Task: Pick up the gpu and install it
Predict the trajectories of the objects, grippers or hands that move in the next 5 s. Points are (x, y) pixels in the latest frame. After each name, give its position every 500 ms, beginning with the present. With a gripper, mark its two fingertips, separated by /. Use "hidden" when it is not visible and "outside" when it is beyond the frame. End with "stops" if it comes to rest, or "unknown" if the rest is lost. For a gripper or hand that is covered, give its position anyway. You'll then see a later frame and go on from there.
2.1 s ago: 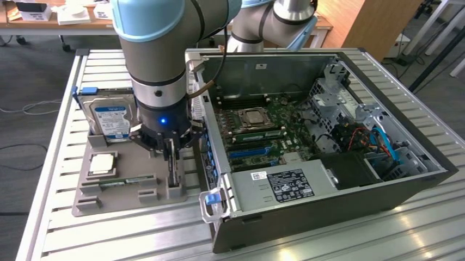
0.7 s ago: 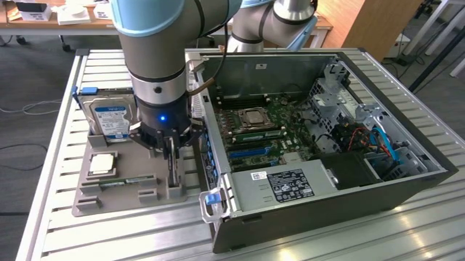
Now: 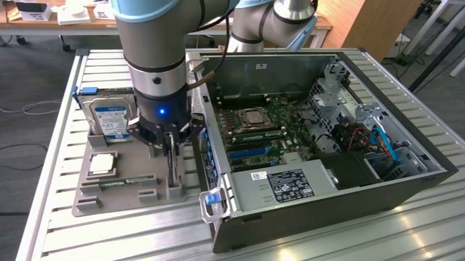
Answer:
graphics card: (171, 147) (171, 143) (170, 137) (169, 129) (169, 120) (168, 111) (167, 103) (166, 95) (165, 86) (164, 78) (164, 69)
black two-finger gripper: (166, 156)/(177, 155) (165, 152)/(177, 151) (164, 146)/(176, 145) (163, 138)/(176, 137) (162, 129)/(175, 129) (161, 121)/(175, 120) (160, 112)/(174, 111) (159, 103)/(174, 102) (158, 94)/(173, 93) (157, 86)/(173, 86) (156, 77)/(173, 76)

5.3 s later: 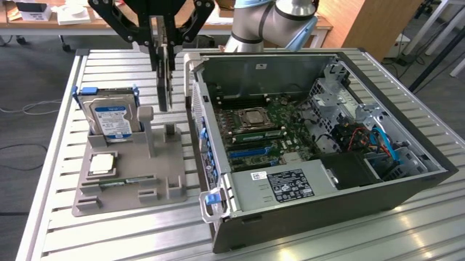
graphics card: (163, 63) (163, 62) (168, 61) (180, 61) (191, 60) (206, 60) (221, 60) (235, 59) (248, 59) (262, 59) (274, 58)
black two-finger gripper: (155, 71)/(172, 70) (155, 70)/(173, 69) (160, 69)/(177, 69) (172, 69)/(188, 68) (183, 68)/(199, 67) (198, 68)/(214, 67) (214, 67)/(229, 66) (228, 67)/(243, 66) (241, 67)/(256, 65) (256, 66)/(270, 65) (269, 66)/(282, 64)

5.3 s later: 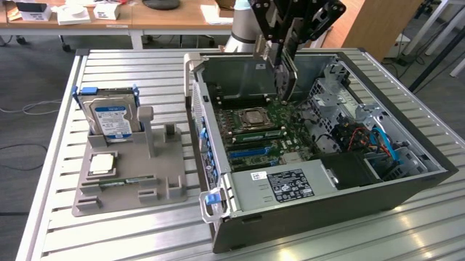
graphics card: (281, 58) (293, 58) (297, 58) (298, 58) (298, 58) (297, 58) (297, 58) (296, 58) (295, 58) (293, 58) (291, 58)
black two-finger gripper: (277, 65)/(290, 64) (289, 65)/(302, 64) (293, 65)/(306, 64) stops

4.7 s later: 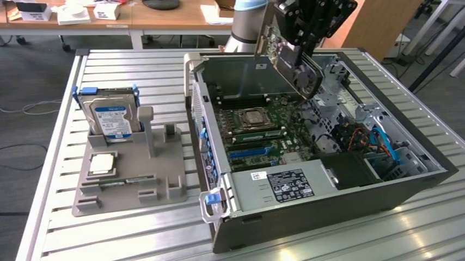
graphics card: (292, 58) (290, 58) (288, 59) (287, 59) (285, 60) (283, 61) (281, 61) (280, 62) (279, 63) (278, 65) (276, 66)
black two-finger gripper: (295, 66)/(305, 62) (295, 66)/(304, 62) (295, 67)/(303, 62) (294, 67)/(302, 62) (294, 67)/(301, 62) (294, 67)/(300, 62) (294, 67)/(299, 62) stops

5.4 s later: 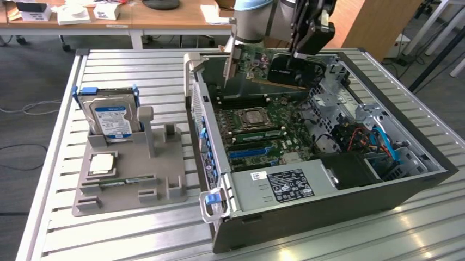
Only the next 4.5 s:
graphics card: (275, 67) (275, 68) (275, 68) (275, 69) (274, 71) (274, 74) (273, 75) (273, 77) (272, 79) (271, 81)
black two-finger gripper: (295, 69)/(295, 62) (296, 69)/(295, 63) (296, 69)/(295, 63) (296, 70)/(295, 64) (296, 72)/(294, 66) (296, 74)/(294, 68) (295, 76)/(293, 70) (294, 78)/(292, 71) (293, 80)/(291, 73) (292, 81)/(290, 75)

